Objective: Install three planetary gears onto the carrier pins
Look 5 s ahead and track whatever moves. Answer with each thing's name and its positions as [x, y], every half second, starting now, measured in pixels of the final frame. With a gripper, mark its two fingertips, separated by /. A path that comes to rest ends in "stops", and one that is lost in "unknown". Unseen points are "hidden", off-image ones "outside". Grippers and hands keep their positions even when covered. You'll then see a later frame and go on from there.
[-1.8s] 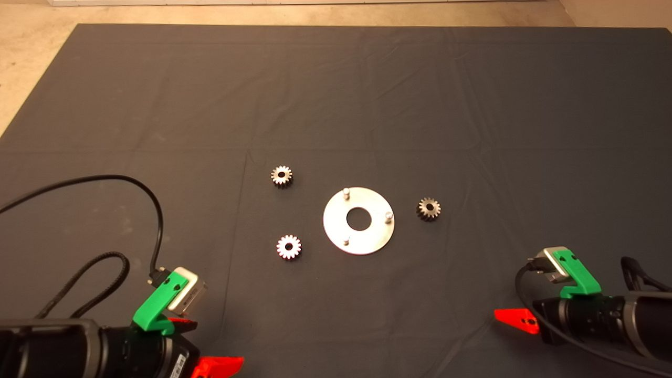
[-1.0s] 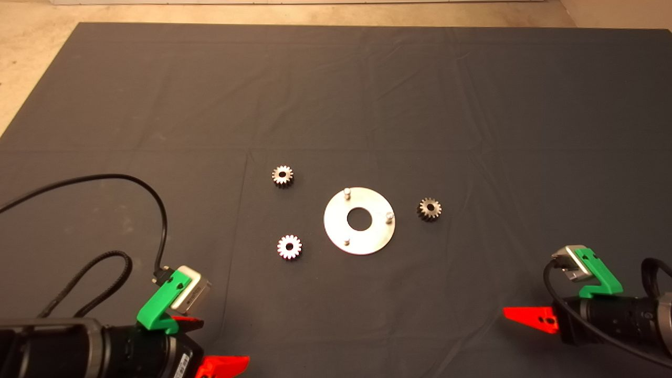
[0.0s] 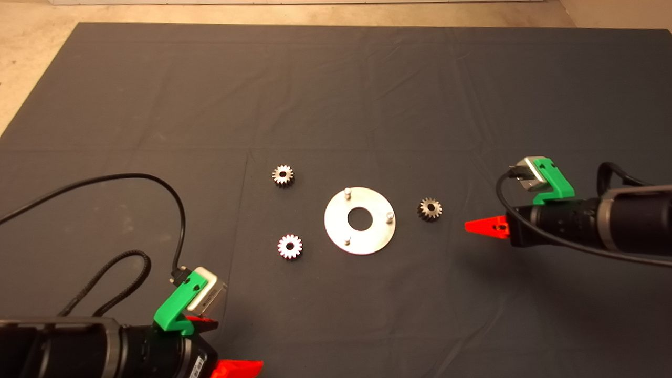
robot's right gripper: [470, 222]/[504, 218] [450, 225]/[484, 217] [440, 216]/[474, 207] [419, 214]/[451, 205] [417, 210]/[449, 201] [418, 218]/[449, 208] [420, 218]/[449, 208] [420, 214]/[444, 206] [411, 204]/[432, 197] [412, 204]/[431, 198] [413, 209]/[432, 203]

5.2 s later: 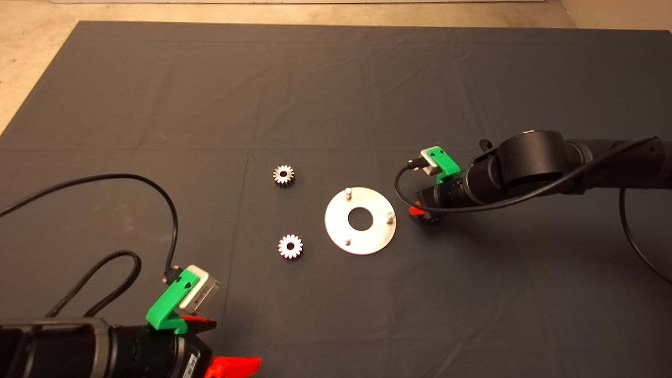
small metal gear: [430, 209] [430, 209] [430, 209] [430, 209] [434, 212] [437, 215] [436, 220] [432, 221] [406, 218] stops
robot's left gripper: [214, 331]/[251, 361] [214, 331]/[251, 361] [214, 330]/[251, 360] [215, 330]/[252, 360] [214, 328]/[252, 357] [215, 320]/[253, 349] [217, 320]/[255, 349] [232, 316]/[270, 347] [229, 316]/[268, 346] stops
robot's right gripper: [414, 210]/[433, 204] [420, 215]/[438, 209] [422, 216]/[437, 210] [423, 216]/[437, 211] [428, 231]/[442, 224] [436, 220]/[449, 212] [437, 226]/[450, 216] [428, 226]/[440, 215] [405, 222]/[416, 211] [407, 219]/[417, 207] [400, 221]/[409, 209]

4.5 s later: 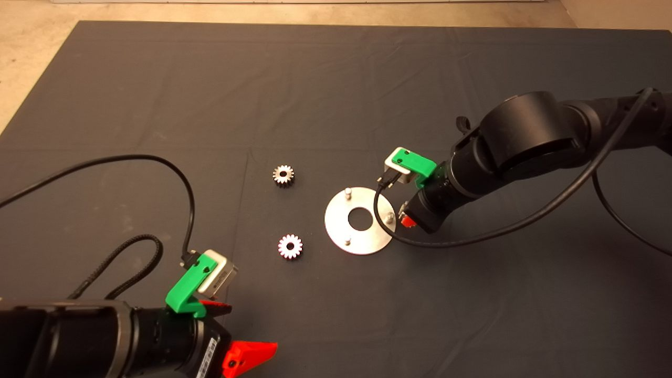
small metal gear: [407, 216] [403, 216] [398, 215] [394, 214] stops
robot's right gripper: [407, 219]/[417, 207] [399, 221]/[408, 209] [391, 219]/[401, 208] [392, 219]/[401, 208] [391, 220]/[400, 209] [385, 218]/[394, 208] [385, 218]/[394, 208] [388, 218]/[396, 207] stops

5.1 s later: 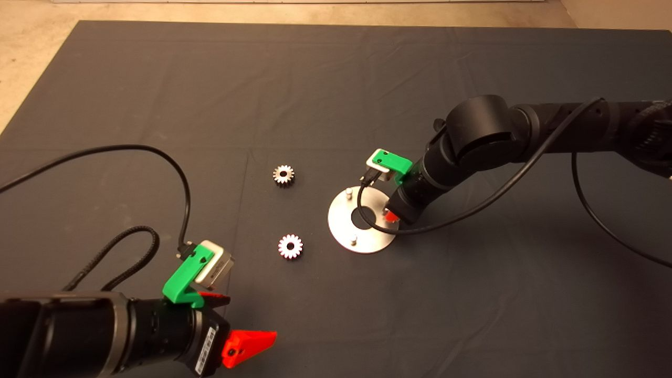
robot's left gripper: [228, 307]/[267, 335] [228, 307]/[267, 335] [228, 307]/[267, 335] [228, 305]/[267, 333] [228, 298]/[268, 325] [228, 298]/[268, 325] [226, 298]/[266, 324] [230, 295]/[270, 323] [248, 290]/[290, 323] [231, 273]/[274, 307] [241, 268]/[282, 308]
robot's right gripper: [390, 214]/[398, 203] [390, 214]/[399, 203] [390, 214]/[399, 202] [389, 214]/[399, 202] [389, 215]/[399, 201] [384, 216]/[397, 199] [384, 219]/[398, 201] [477, 235]/[491, 215] [521, 306]/[532, 280] [525, 315]/[536, 289] [526, 318]/[535, 291]

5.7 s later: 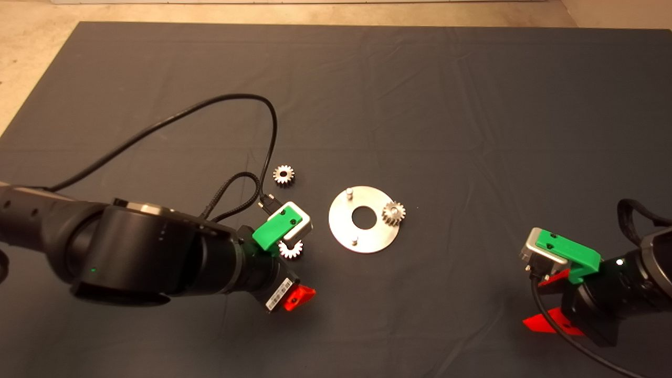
robot's left gripper: [271, 252]/[308, 289] [271, 240]/[306, 274] [273, 250]/[306, 284] [278, 248]/[310, 282] [275, 240]/[306, 273] [276, 239]/[306, 271] [281, 233]/[307, 262] [284, 234]/[308, 260] [286, 230]/[309, 254] stops
robot's right gripper: [529, 320]/[539, 293] [538, 321]/[549, 295] [538, 321]/[549, 295] [539, 335]/[549, 308] [540, 353]/[550, 326] stops

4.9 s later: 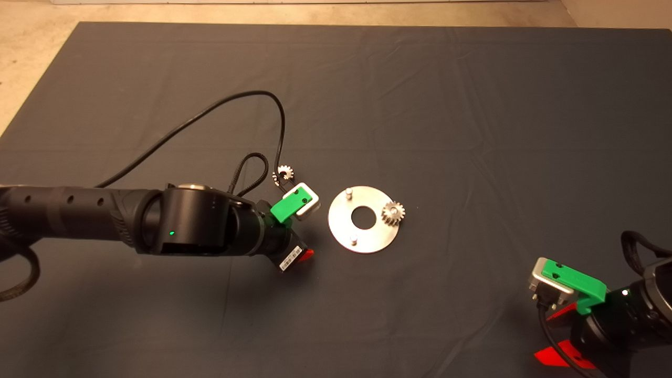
small metal gear: hidden [290, 248] [290, 248] [290, 247] [291, 246] [291, 246] [293, 247] [293, 250] [291, 253] [298, 261] [303, 269]
robot's left gripper: [287, 228]/[308, 250] [283, 234]/[304, 255] [284, 242]/[304, 263] [286, 240]/[303, 258] [286, 240]/[302, 256] [288, 239]/[302, 254] [289, 241]/[301, 253] [290, 244]/[301, 255] [290, 250]/[300, 260] [293, 255]/[301, 265] [315, 264]/[322, 275]

